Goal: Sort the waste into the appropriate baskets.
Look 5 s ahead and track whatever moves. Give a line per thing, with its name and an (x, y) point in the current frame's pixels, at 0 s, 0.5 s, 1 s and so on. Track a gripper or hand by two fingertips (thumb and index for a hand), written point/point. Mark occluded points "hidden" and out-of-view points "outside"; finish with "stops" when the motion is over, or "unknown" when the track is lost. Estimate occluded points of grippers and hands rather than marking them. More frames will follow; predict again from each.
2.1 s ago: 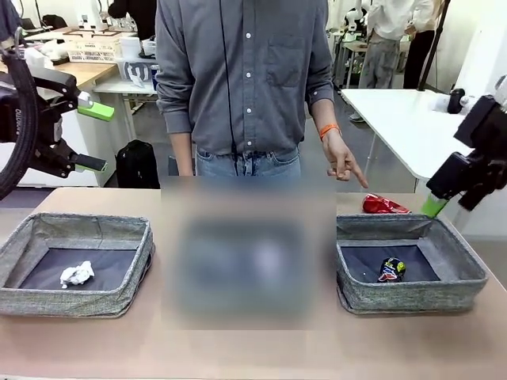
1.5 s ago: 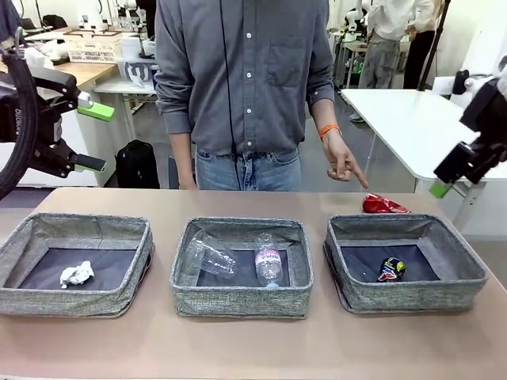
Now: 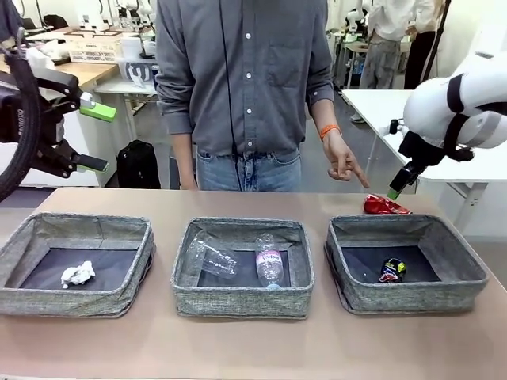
crushed red soda can: (385, 206) (385, 206) (385, 206) (386, 206) (389, 205) (391, 200) (405, 177) (424, 162) (444, 157) (429, 129) (353, 79)
hand on the right: (341, 177)/(368, 188) (340, 176)/(367, 186) (339, 175)/(366, 186) (338, 174)/(366, 186) (338, 174)/(366, 186) (338, 174)/(364, 187) (329, 179)/(353, 192) (300, 197)/(310, 209) (279, 203)/(283, 216) stops
robot's right gripper: (407, 182)/(390, 194) (398, 195)/(384, 207) (391, 201)/(377, 212) (382, 209)/(379, 212) (382, 209)/(380, 211) (384, 207)/(378, 211) (405, 171)/(396, 174) (435, 158)/(420, 159) (440, 162)/(425, 163) (431, 142)/(415, 143) (362, 108)/(342, 109)

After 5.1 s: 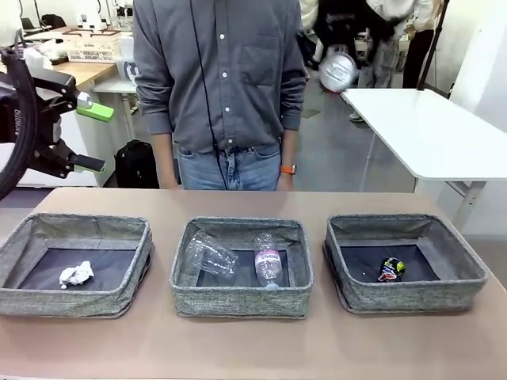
crushed red soda can: (337, 69) (281, 44) (253, 64) (251, 79) (250, 79) (250, 79) (250, 79) (250, 79) (250, 79) (274, 100) (334, 153)
hand on the right: (279, 205)/(282, 218) (291, 206)/(294, 219) (293, 206)/(295, 219) (292, 204)/(294, 217) (289, 203)/(290, 216) (282, 194)/(284, 207) (300, 180)/(313, 194) (328, 176)/(355, 191) (337, 179)/(370, 197) stops
robot's right gripper: (348, 97)/(328, 98) (278, 57)/(259, 55) (254, 85)/(236, 83) (255, 92)/(237, 91) (254, 92)/(237, 90) (254, 92)/(237, 90) (254, 92)/(237, 90) (254, 92)/(237, 90) (254, 92)/(237, 90) (255, 93)/(238, 92) (317, 145)/(301, 144)

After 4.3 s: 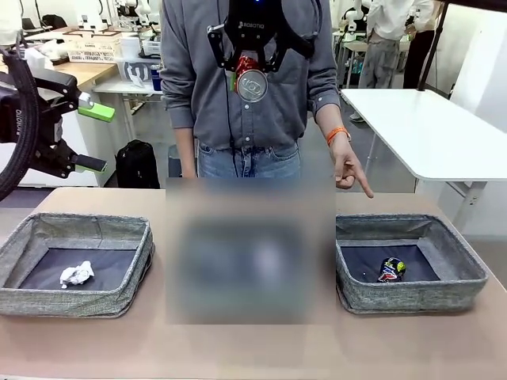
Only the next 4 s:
crushed red soda can: (250, 79) (310, 132) (370, 184) (395, 213) (379, 237) (374, 255) (375, 262) stops
black Pepsi can: (391, 272) (391, 272) (391, 272) (391, 272) (396, 272) (408, 276) (414, 278) stops
hand on the right: (338, 179)/(372, 197) (338, 180)/(372, 198) (337, 182)/(372, 198) (339, 180)/(372, 198) (339, 180)/(371, 199) (335, 181)/(365, 199) (298, 180)/(309, 191) (278, 194)/(279, 204) (278, 205)/(281, 218)
robot's right gripper: (254, 92)/(237, 90) (282, 122)/(266, 121) (363, 186)/(348, 184) (393, 221)/(377, 217) (406, 209)/(371, 199) (407, 207)/(368, 195) (387, 200)/(349, 181) (318, 127)/(303, 80) (305, 149)/(291, 103)

